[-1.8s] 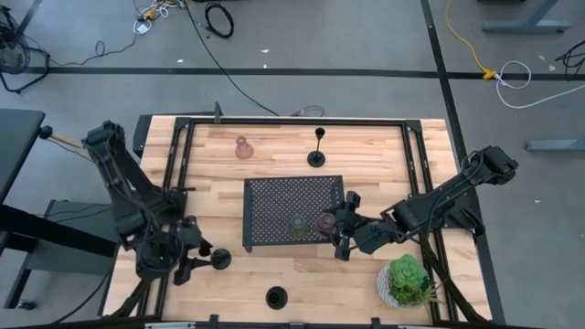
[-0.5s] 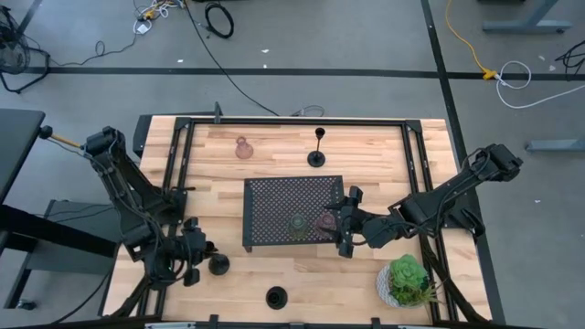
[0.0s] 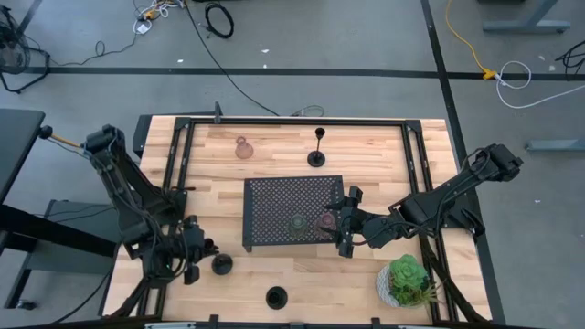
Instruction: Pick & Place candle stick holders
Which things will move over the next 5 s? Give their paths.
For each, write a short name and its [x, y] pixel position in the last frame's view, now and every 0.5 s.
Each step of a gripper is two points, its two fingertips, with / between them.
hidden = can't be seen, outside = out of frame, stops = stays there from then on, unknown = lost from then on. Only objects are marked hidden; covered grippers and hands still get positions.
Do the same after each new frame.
black metal candlestick holder: [217, 257] [213, 254] [219, 229] [226, 203] [235, 186] [248, 176] [270, 176] [288, 172] [292, 175] stops
robot's left gripper: [219, 250]/[219, 251] [214, 247]/[213, 248] [214, 224]/[214, 225] [225, 197]/[225, 198] [235, 180]/[235, 181] [248, 171]/[248, 172] [272, 168]/[272, 170] [289, 164]/[289, 165] [294, 166]/[294, 167] stops

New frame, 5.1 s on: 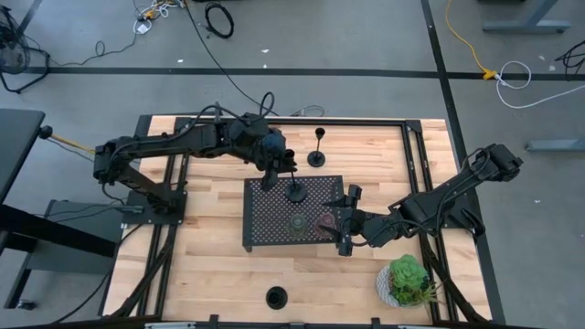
robot's left gripper: [296, 166]/[296, 169] [296, 167]/[296, 171] [297, 167]/[297, 175] [298, 167]/[297, 181] [277, 159]/[275, 174] [253, 156]/[253, 171] stops
robot's right gripper: [318, 225]/[322, 205] [318, 225]/[322, 205] [318, 225]/[322, 204] [318, 225]/[322, 205] [318, 217]/[323, 197] [321, 194]/[329, 177] [327, 165]/[336, 151] [328, 152]/[336, 139] [329, 147]/[336, 135] stops

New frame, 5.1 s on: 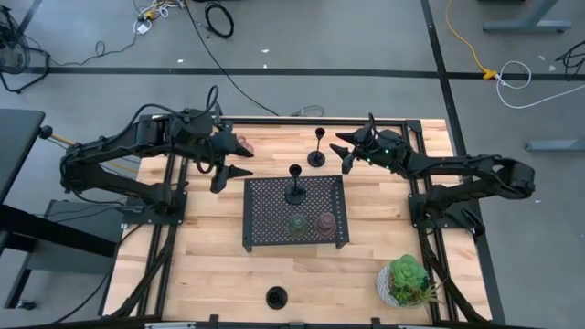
black metal candlestick holder: [317, 149] [317, 149] [317, 149] [317, 149] [317, 149] [316, 150] [319, 149] [324, 149] [328, 153] [331, 159] [334, 169]
robot's right gripper: [329, 144]/[336, 135] [322, 143]/[328, 135] [317, 141]/[324, 133] [314, 141]/[318, 135] [316, 138]/[316, 138] [316, 138]/[316, 138] [318, 136]/[318, 136] [325, 137]/[325, 137] [330, 140]/[330, 140] [334, 148]/[334, 148] [335, 159]/[335, 159]

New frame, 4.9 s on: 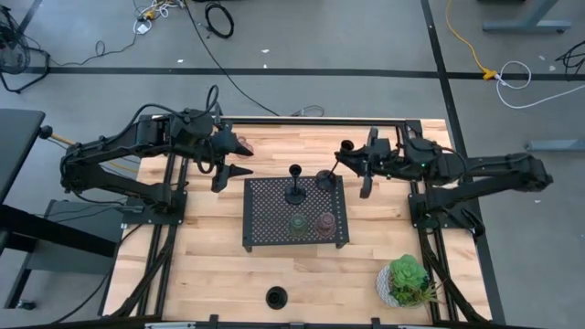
black metal candlestick holder: [334, 166] [335, 182] [327, 187] [323, 185] stops
robot's right gripper: [334, 155]/[334, 155] [334, 172]/[334, 172] [324, 177]/[324, 177] [319, 175]/[319, 175] [319, 176]/[319, 176] [319, 178]/[319, 175] [319, 175]/[320, 172] [319, 176]/[321, 170] [317, 180]/[321, 169] [315, 186]/[320, 170] [315, 185]/[320, 169]

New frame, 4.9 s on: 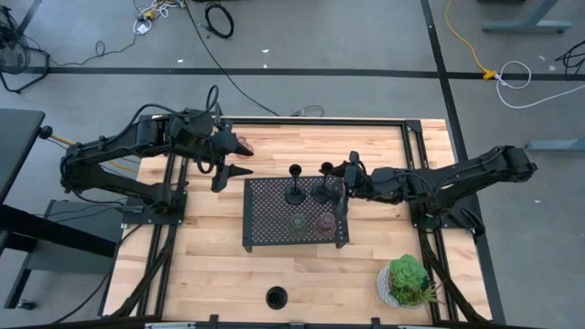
robot's left gripper: [253, 155]/[252, 171] [253, 155]/[252, 171] [243, 146]/[246, 161] [233, 138]/[240, 149] [223, 133]/[233, 140] [230, 141]/[238, 149] [232, 142]/[239, 150] [236, 143]/[244, 151] [239, 140]/[247, 148] stops

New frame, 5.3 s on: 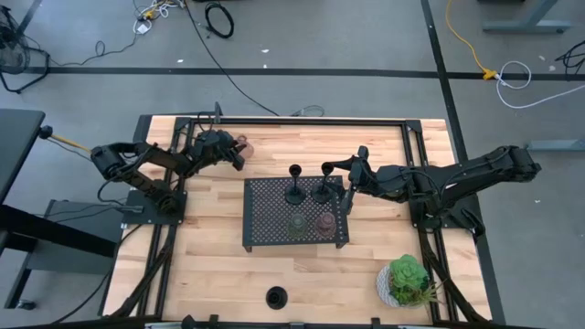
pink glass candlestick holder: [244, 147] [239, 145] [236, 146] [237, 159] [237, 173] [238, 187] [240, 204] [243, 217] [254, 225] [266, 230] [267, 230]
robot's left gripper: [242, 143]/[245, 145] [237, 139]/[240, 142] [233, 142]/[236, 145] [236, 153]/[237, 157] [235, 168]/[234, 171] [237, 182]/[235, 186] [240, 197]/[237, 201] [241, 210]/[239, 215] [255, 223]/[253, 229] [269, 225]/[268, 231] [269, 224]/[268, 231]

